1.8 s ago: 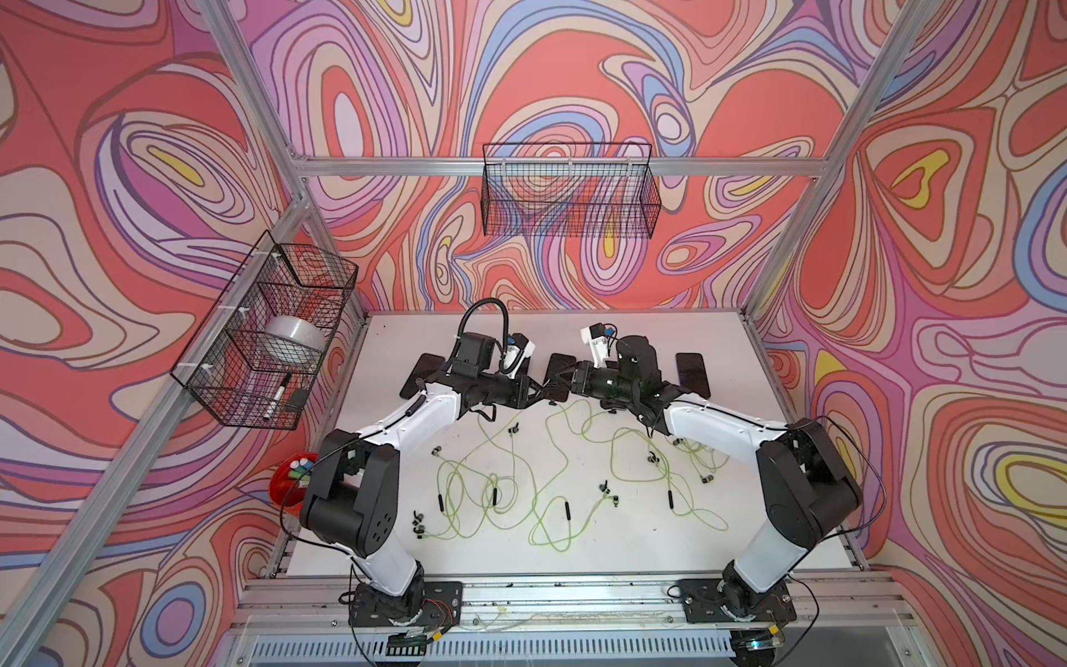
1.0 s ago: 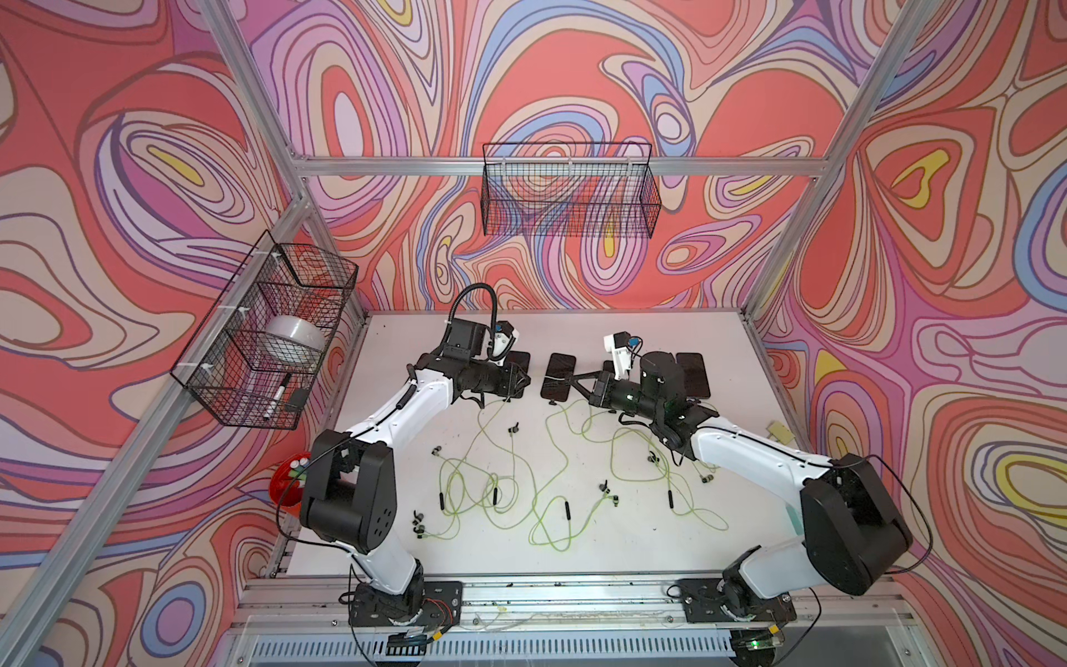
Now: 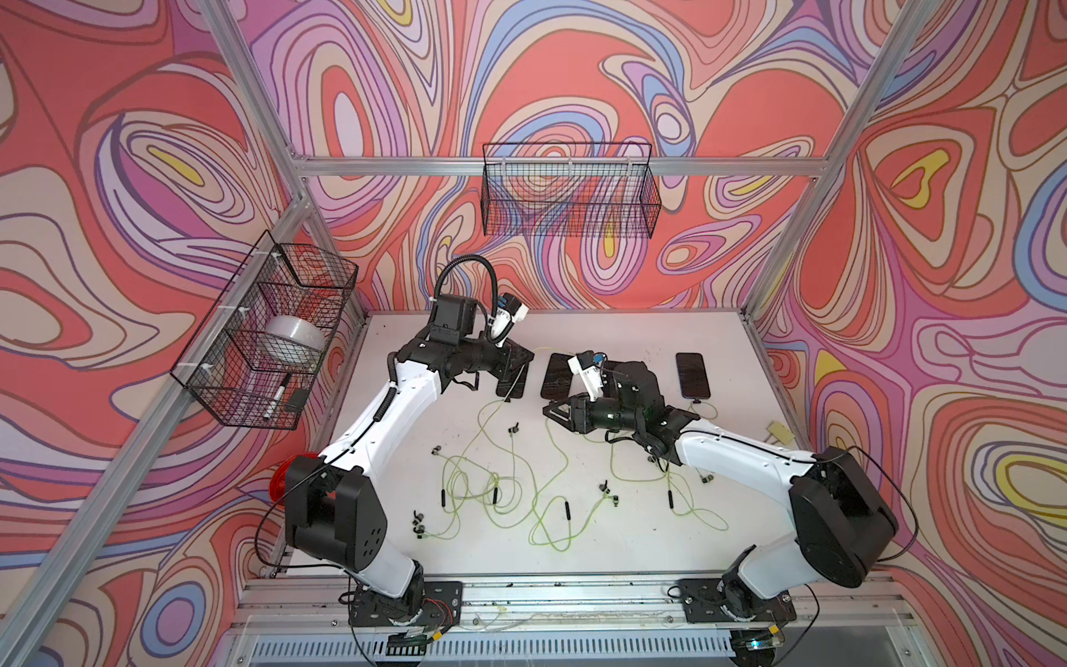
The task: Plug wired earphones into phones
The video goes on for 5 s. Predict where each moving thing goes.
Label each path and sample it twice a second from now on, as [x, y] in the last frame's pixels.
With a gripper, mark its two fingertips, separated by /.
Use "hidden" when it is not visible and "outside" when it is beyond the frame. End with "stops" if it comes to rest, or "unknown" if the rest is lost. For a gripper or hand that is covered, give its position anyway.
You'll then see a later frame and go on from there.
robot's left gripper: [531, 356]/[531, 356] [521, 370]/[521, 370] [518, 388]/[518, 388] stops
robot's right gripper: [544, 411]/[551, 408] [580, 401]/[588, 394] [569, 416]/[574, 409] [560, 420]/[563, 415] [555, 424]/[557, 420] [553, 428]/[555, 425] stops

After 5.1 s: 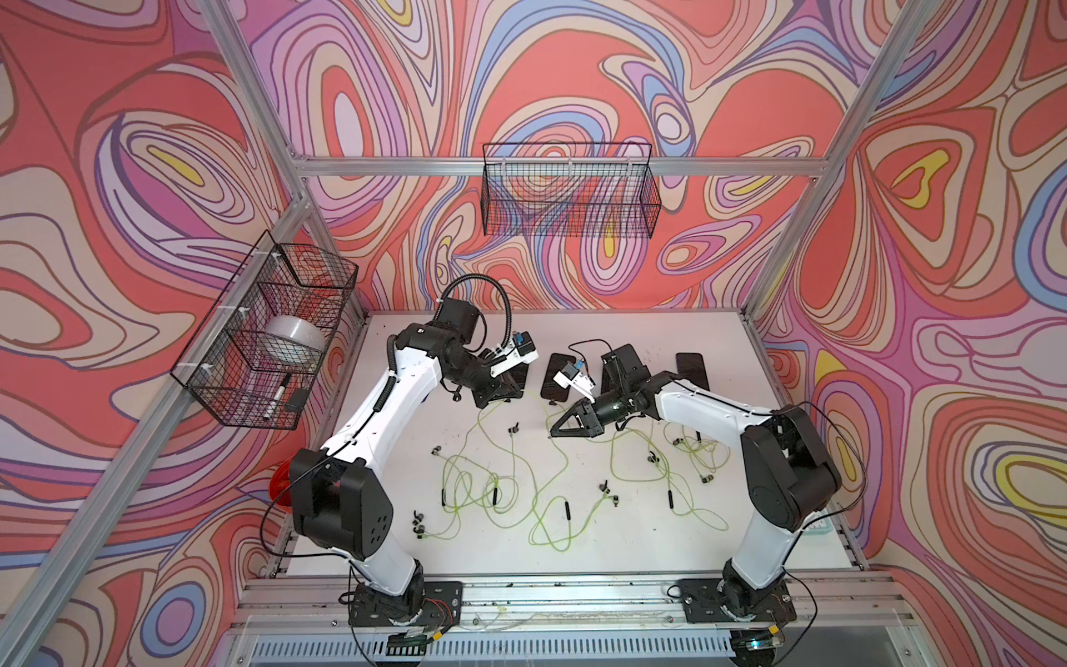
robot's left gripper: [518, 394]/[519, 394] [518, 392]/[518, 392] [519, 392]/[519, 393] [518, 390]/[519, 391] [510, 368]/[519, 381] [479, 348]/[502, 359] [431, 348]/[467, 350] [414, 367]/[448, 370] [406, 376]/[438, 378] [412, 390]/[438, 391] [422, 392]/[453, 394]

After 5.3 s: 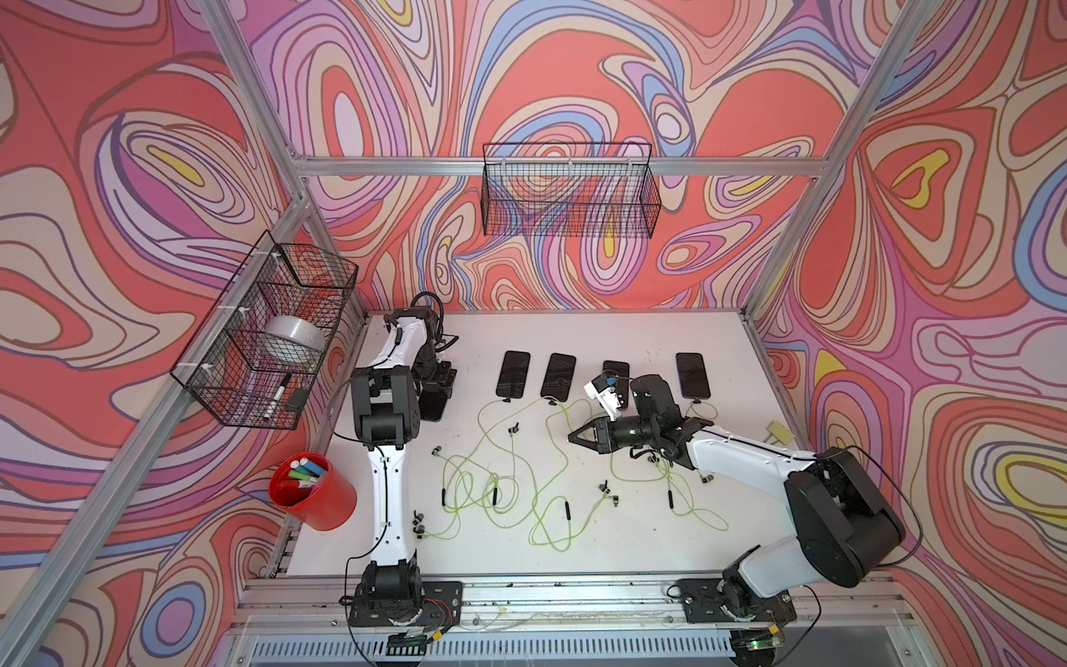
black smartphone: [435, 395] [444, 391] [453, 386] [462, 382] [490, 392] [497, 387] stops
robot's left gripper: [421, 396]/[449, 397] [424, 400]/[449, 399] [431, 392]/[455, 380] [452, 389]/[469, 366] [488, 406]/[493, 377] [494, 403]/[496, 373] stops
robot's right gripper: [569, 438]/[570, 438] [562, 430]/[563, 430] [548, 429]/[549, 429] [542, 404]/[543, 404] [528, 398]/[529, 397] [526, 398]/[527, 397] [527, 396]/[528, 396] [526, 396]/[527, 395] stops

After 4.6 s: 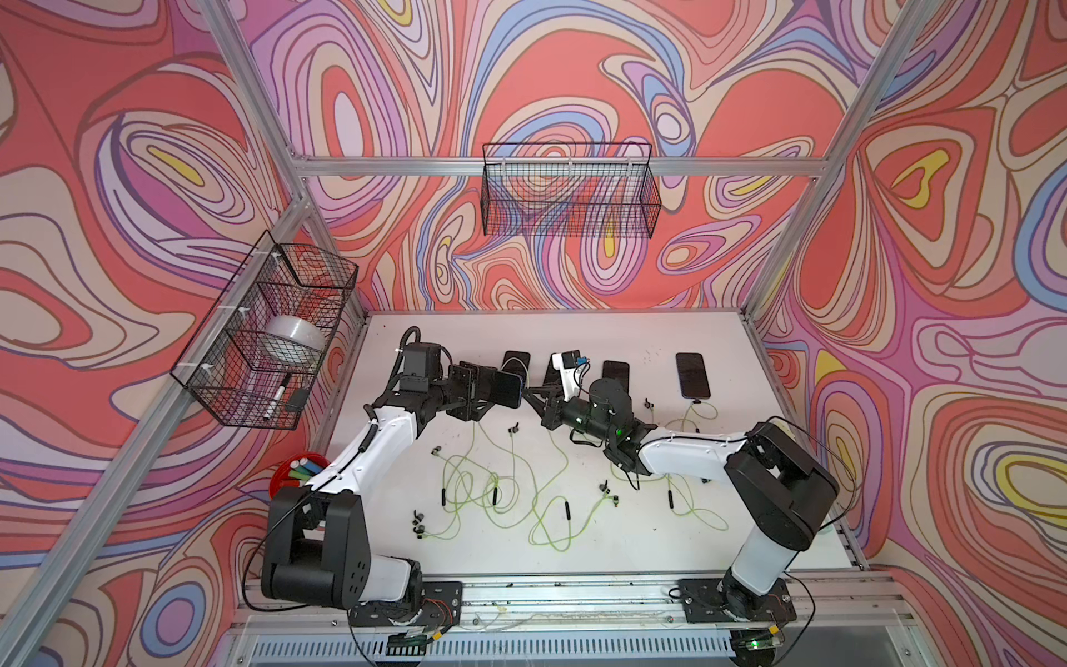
black smartphone: [497, 387] [504, 388] [488, 385] [466, 377] [445, 374] stops
robot's left gripper: [494, 402]/[496, 373] [495, 400]/[498, 371] [477, 390]/[497, 370] [454, 374]/[480, 374] [434, 371]/[458, 372] [439, 378]/[462, 380] [429, 371]/[464, 371] [402, 407]/[441, 398] [405, 398]/[444, 389] [410, 403]/[449, 396] [402, 404]/[441, 398]
robot's right gripper: [522, 393]/[524, 392] [521, 392]/[524, 390] [546, 389]/[563, 385] [569, 411]/[586, 408] [578, 416]/[596, 413] [578, 415]/[597, 412] [592, 392]/[630, 386] [658, 385]/[698, 383] [668, 391]/[708, 393] [677, 384]/[716, 388] [676, 383]/[715, 388]

